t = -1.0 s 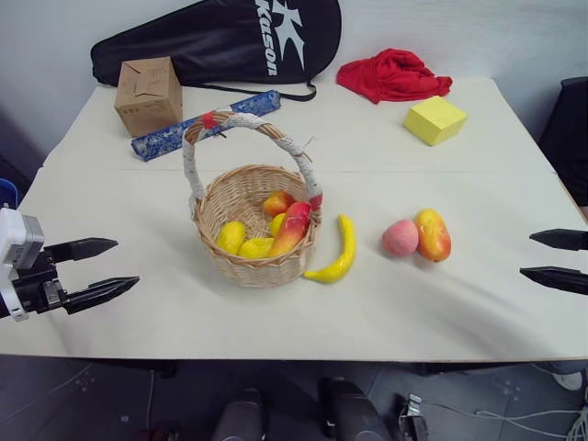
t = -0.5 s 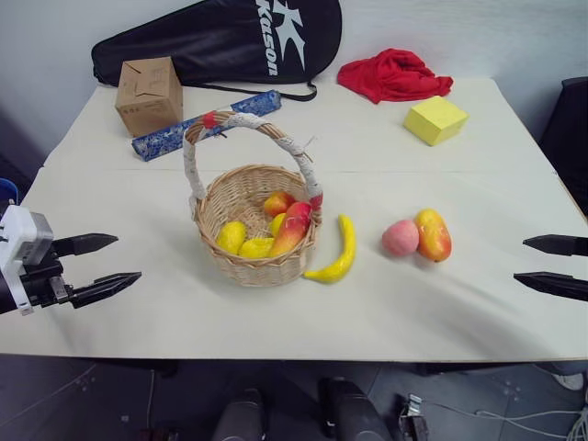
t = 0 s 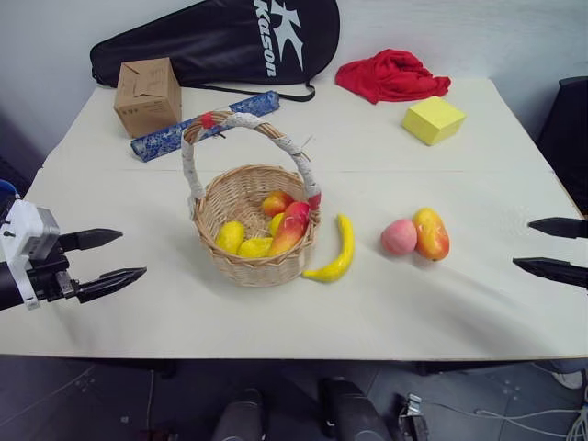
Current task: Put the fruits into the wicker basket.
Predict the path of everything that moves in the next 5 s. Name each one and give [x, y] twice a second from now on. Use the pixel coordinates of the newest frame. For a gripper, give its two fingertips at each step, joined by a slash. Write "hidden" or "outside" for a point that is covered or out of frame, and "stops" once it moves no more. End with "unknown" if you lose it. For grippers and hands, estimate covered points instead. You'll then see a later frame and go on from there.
yellow banana: [338, 255] [344, 251] [350, 247] [327, 236] [283, 218] [226, 219] [236, 220] stops
pink peach: [400, 237] [400, 237] [400, 237] [400, 237] [400, 237] hidden hidden [399, 238] [398, 241] [368, 243] [251, 198]
left gripper: [123, 233]/[147, 269] [173, 228]/[186, 273] [229, 224]/[229, 281] [228, 214]/[225, 276] [206, 196]/[203, 263] [184, 189]/[186, 256] [200, 190]/[198, 260] [231, 190]/[225, 260] [257, 196]/[251, 264] [223, 188]/[225, 250] [187, 182]/[190, 246]
right gripper: [527, 224]/[513, 260] [446, 232]/[442, 266] [351, 249]/[359, 276] [316, 240]/[317, 268] [286, 218]/[276, 256] [219, 204]/[209, 235] [266, 185]/[267, 232] [364, 192]/[353, 225] [395, 225]/[371, 243] [362, 228]/[345, 257] [246, 182]/[228, 215]

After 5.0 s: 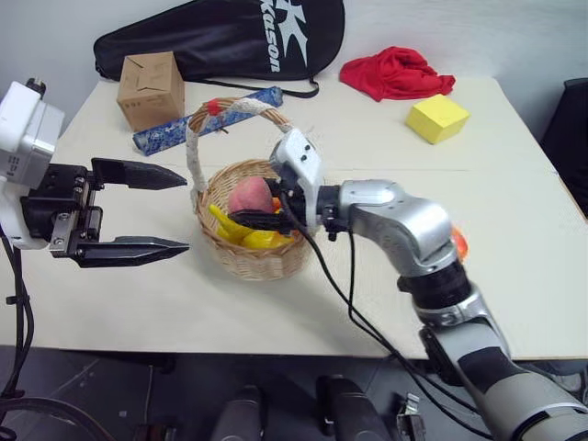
yellow banana: [239, 223] [250, 222] [245, 220] [244, 220] [247, 220] [246, 222] [242, 223] [239, 225] [299, 216] [375, 205] [435, 197]
pink peach: [251, 198] [242, 201] [229, 209] [227, 210] [230, 210] [230, 209] [229, 209] [229, 209] [294, 202] [374, 192] [439, 185]
yellow-orange mango: [443, 238] [446, 242] [436, 233] [433, 231] [307, 208] [271, 201] [268, 205] [264, 209] [326, 204] [405, 199] [468, 195]
wicker basket: [257, 205] [263, 208] [257, 208] [256, 208] [259, 206] [259, 206] [258, 206] [256, 207] [323, 202] [407, 198] [474, 194]
left gripper: [187, 182]/[190, 246] [207, 182]/[206, 247] [250, 184]/[243, 252] [255, 179]/[249, 247] [222, 171]/[223, 235] [217, 167]/[219, 231] [218, 163]/[221, 226] [220, 159]/[223, 221] [230, 157]/[232, 217] [244, 155]/[244, 213] [250, 154]/[249, 209]
right gripper: [246, 182]/[228, 215] [330, 192]/[320, 222] [413, 216]/[396, 236] [428, 225]/[410, 243] [305, 206]/[287, 231] [280, 191]/[261, 215] [294, 177]/[275, 200] [309, 163]/[288, 185] [384, 184]/[362, 196] [484, 203]/[453, 213] [586, 225]/[548, 236]

